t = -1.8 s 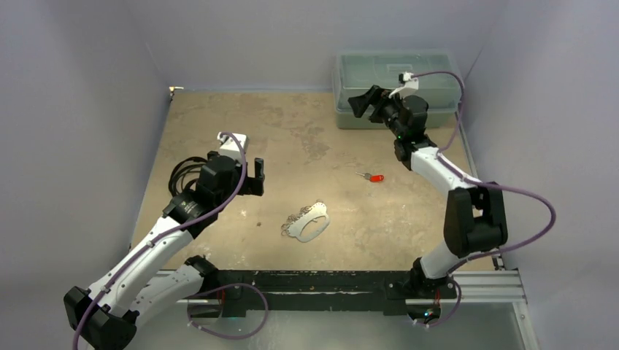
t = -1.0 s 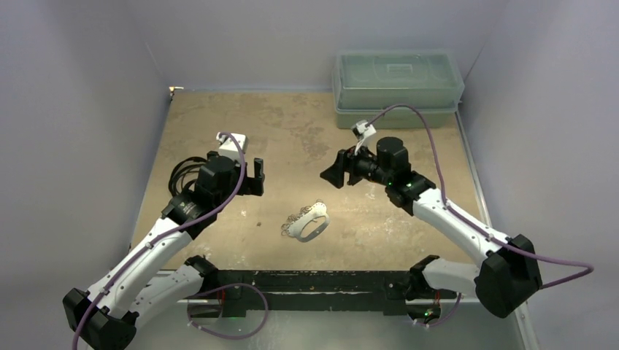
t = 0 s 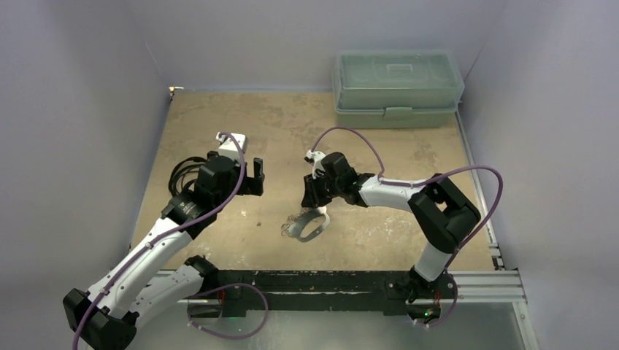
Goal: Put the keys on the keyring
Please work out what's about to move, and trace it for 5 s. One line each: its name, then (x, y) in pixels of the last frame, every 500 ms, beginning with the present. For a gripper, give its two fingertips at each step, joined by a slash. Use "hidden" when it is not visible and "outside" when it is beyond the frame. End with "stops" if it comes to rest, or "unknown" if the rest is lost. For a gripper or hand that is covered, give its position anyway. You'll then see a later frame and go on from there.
metal keyring plate with rings: (308, 222) (308, 222) (307, 222) (306, 222) (302, 219) (303, 216) (312, 224) (307, 227) (300, 222) (293, 219) (293, 220)
robot's left gripper: (233, 170)/(262, 175) (233, 170)/(262, 175) (233, 170)/(262, 175) (232, 170)/(262, 175) (234, 167)/(263, 174) (260, 166)/(278, 183) (281, 192)/(284, 207) (283, 207)/(283, 219) (284, 210)/(284, 221) stops
robot's right gripper: (302, 204)/(306, 202) (302, 206)/(306, 203) (302, 208)/(305, 206) (302, 207)/(302, 207) (299, 199)/(299, 199) (303, 202)/(303, 202) (315, 217)/(315, 217) (309, 218)/(309, 218) (302, 211)/(302, 211) (294, 209)/(294, 209) (289, 210)/(289, 210)

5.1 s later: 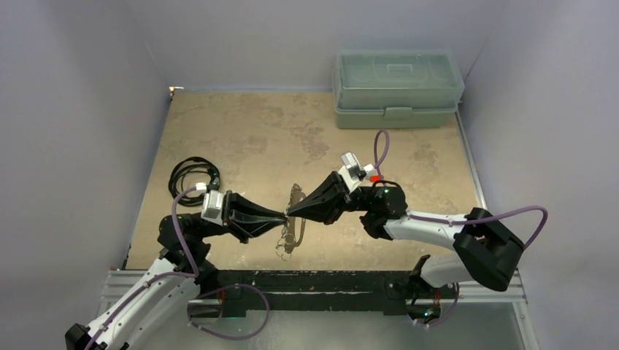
metal keyring plate with rings: (294, 219) (293, 221) (294, 223) (295, 221) (290, 215) (288, 213) stops
robot's left gripper: (285, 214)/(285, 218) (285, 214)/(286, 218) (286, 215)/(286, 217) (285, 213)/(285, 214) (284, 209)/(284, 211) (283, 207)/(284, 208) (282, 202)/(283, 203) stops
robot's right gripper: (289, 211)/(288, 211) (288, 213)/(288, 213) (287, 215)/(287, 215) (287, 215)/(287, 214) (292, 218)/(289, 209) (303, 208)/(301, 192) (318, 165)/(328, 156) (340, 163)/(358, 164) (354, 166)/(368, 167) (358, 173)/(375, 172) (363, 172)/(372, 172)

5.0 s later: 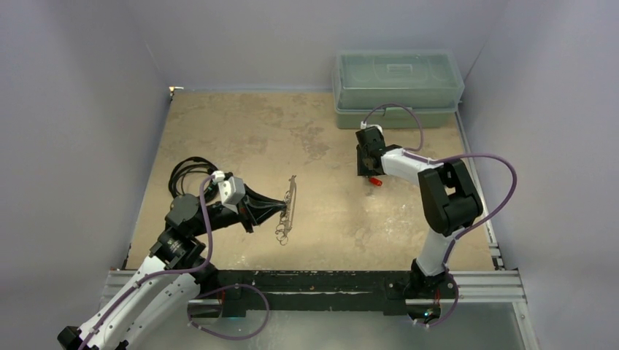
key with red tag: (373, 180) (356, 185) (339, 190) (337, 192) (337, 192) (337, 193) (333, 194) (327, 196) (321, 198) (313, 194) (317, 202)
robot's right gripper: (363, 172)/(371, 172) (359, 170)/(359, 170) (334, 179)/(346, 177) (335, 183)/(348, 182) (339, 191)/(345, 190) (338, 190)/(343, 190) (341, 190)/(341, 190) (329, 182)/(329, 182) (316, 194)/(316, 194) stops

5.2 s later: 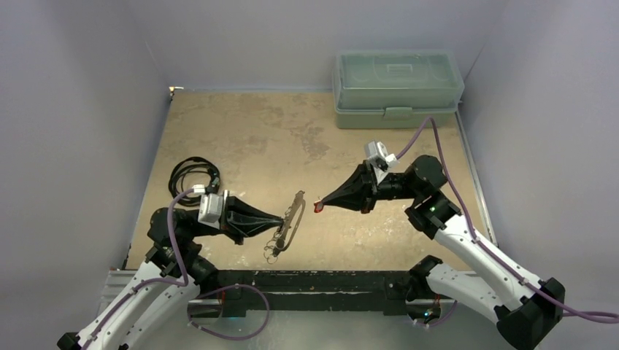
key with red tag: (318, 206) (321, 224) (311, 228) (302, 221) (297, 217) (294, 216) (294, 215) (296, 214) (295, 213) (295, 213) (298, 224)
robot's right gripper: (323, 200)/(323, 200) (326, 220)/(326, 220) (314, 226)/(314, 226) (304, 213)/(304, 213) (298, 212)/(298, 212) (296, 209)/(296, 209) (296, 208)/(296, 208) (297, 208)/(297, 208) (296, 205)/(296, 205) stops

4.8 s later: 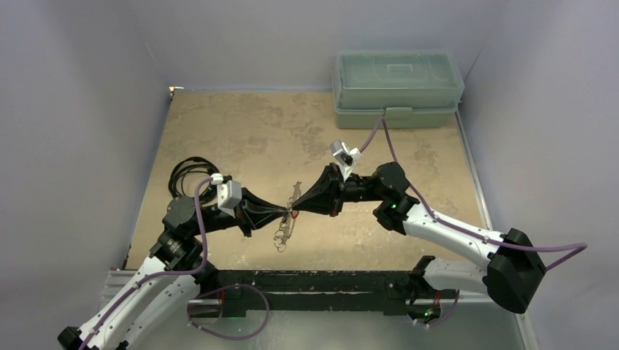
metal keyring plate with rings: (289, 216) (289, 214) (285, 206) (284, 204) (284, 204) (284, 204) (284, 204) (284, 204) (283, 205) (281, 208) (283, 215)
key with red tag: (294, 213) (306, 247) (349, 213) (347, 216) (346, 217) (346, 217) (346, 216) (343, 210) (332, 203) (310, 203) (301, 219)
robot's right gripper: (292, 205)/(292, 205) (294, 203)/(294, 203) (311, 186)/(325, 181) (336, 205)/(354, 206) (346, 205)/(356, 205) (352, 208)/(354, 209) (353, 209)/(354, 209) (352, 209)/(352, 209) (334, 187)/(334, 187) (312, 198)/(312, 198) (299, 214)/(299, 214)

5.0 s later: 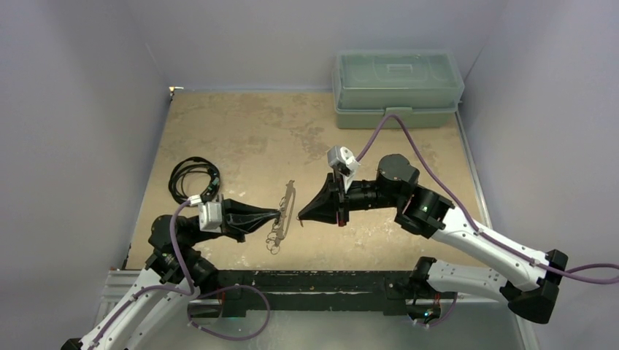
key with red tag: (301, 220) (291, 222) (286, 214) stops
robot's right gripper: (299, 214)/(299, 214) (291, 211)/(291, 211) (285, 204)/(285, 204) stops

